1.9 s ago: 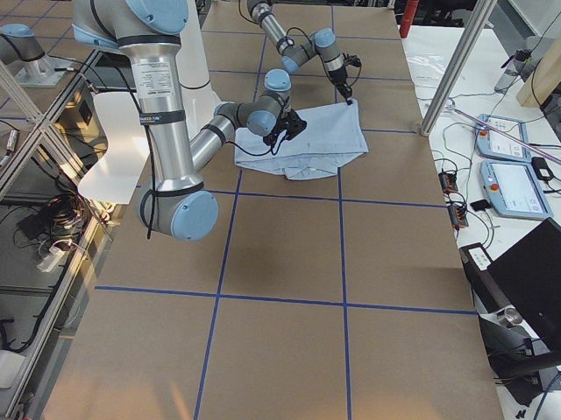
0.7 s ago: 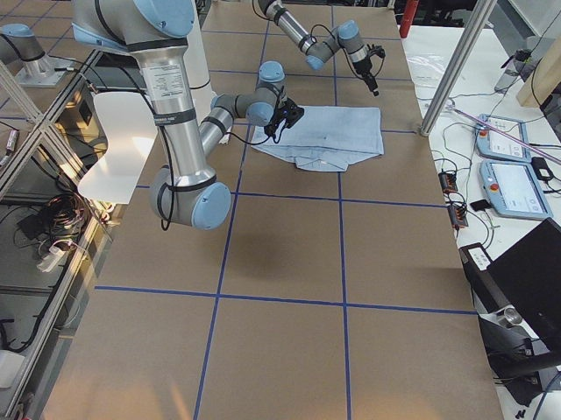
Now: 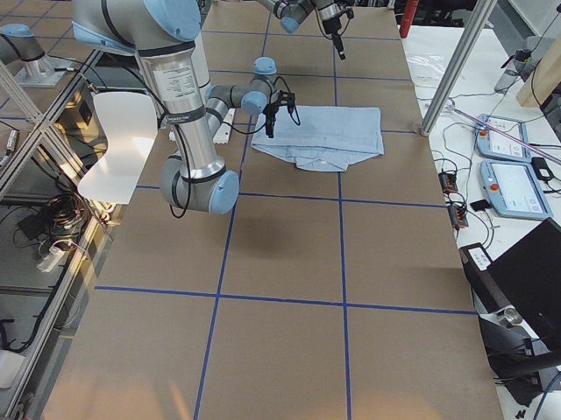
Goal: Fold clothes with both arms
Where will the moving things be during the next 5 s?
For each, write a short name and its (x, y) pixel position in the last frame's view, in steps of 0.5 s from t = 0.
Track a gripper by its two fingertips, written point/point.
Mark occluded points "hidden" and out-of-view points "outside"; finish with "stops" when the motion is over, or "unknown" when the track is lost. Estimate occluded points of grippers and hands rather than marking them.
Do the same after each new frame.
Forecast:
robot's left gripper: (343, 57)/(344, 61) (335, 50)/(336, 53) stops
robot's right gripper: (274, 122)/(271, 138) (268, 133)/(273, 146) (268, 145)/(274, 156) (266, 152)/(273, 163) (267, 148)/(275, 159) (277, 141)/(284, 151) (286, 142)/(293, 152) (291, 149)/(299, 159) (296, 159)/(305, 169) (294, 154)/(299, 166) (283, 132)/(274, 145)

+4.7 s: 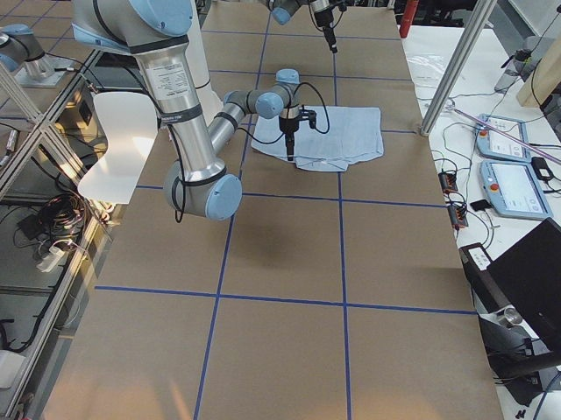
robot's left gripper: (333, 50)/(335, 53) (332, 50)/(335, 52) (332, 49)/(334, 51) (332, 49)/(334, 51) (332, 49)/(334, 50) (332, 48)/(334, 50) (330, 50)/(332, 52) (303, 74)/(307, 75) (270, 97)/(275, 99) (259, 103)/(264, 106) (261, 103)/(265, 107)
robot's right gripper: (290, 148)/(292, 161) (282, 128)/(269, 140) (276, 128)/(259, 136) (270, 136)/(253, 143) (267, 140)/(250, 147) (265, 141)/(251, 146) (261, 143)/(261, 144) (263, 139)/(263, 139) stops

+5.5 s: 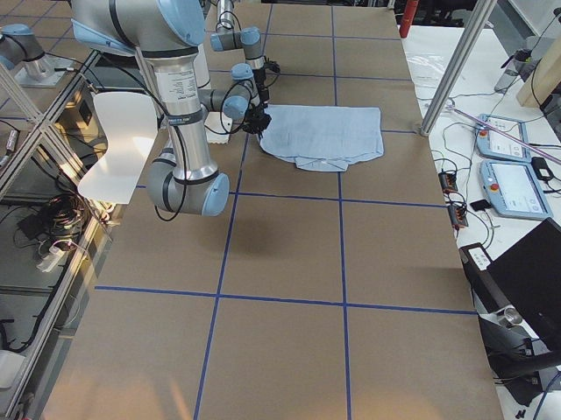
light blue shirt: (322, 136) (322, 136) (313, 133) (304, 130) (314, 133) (320, 135) (324, 136) (327, 136) stops
robot's left gripper: (261, 105)/(266, 108) (265, 106)/(265, 106) (262, 96)/(262, 96) (259, 74)/(260, 74) (288, 75)/(288, 75) (315, 85)/(315, 85) (340, 94)/(340, 94) (353, 100)/(353, 100) (357, 102)/(358, 102) (365, 91)/(371, 94) (363, 76)/(366, 80)
robot's right gripper: (261, 138)/(261, 138) (261, 138)/(261, 138) (256, 132)/(256, 132) (251, 117)/(251, 117) (282, 115)/(281, 115) (317, 123)/(317, 123) (340, 133)/(340, 133) (349, 141)/(349, 141) (354, 143)/(352, 144) (371, 140)/(359, 149) (372, 151)/(361, 165)

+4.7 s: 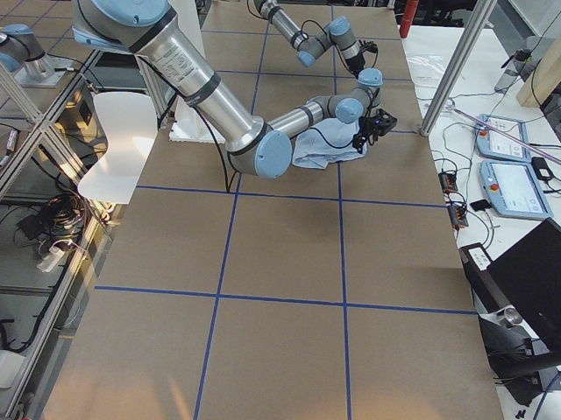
robot's left gripper: (366, 89)/(371, 92) (360, 66)/(361, 71) (347, 34)/(343, 41) (335, 9)/(329, 17) outside outside stops
robot's right gripper: (373, 142)/(360, 153) (370, 158)/(362, 174) (367, 195)/(366, 217) (351, 231)/(355, 256) (320, 252)/(324, 279) (304, 254)/(307, 282) (306, 251)/(309, 279) stops

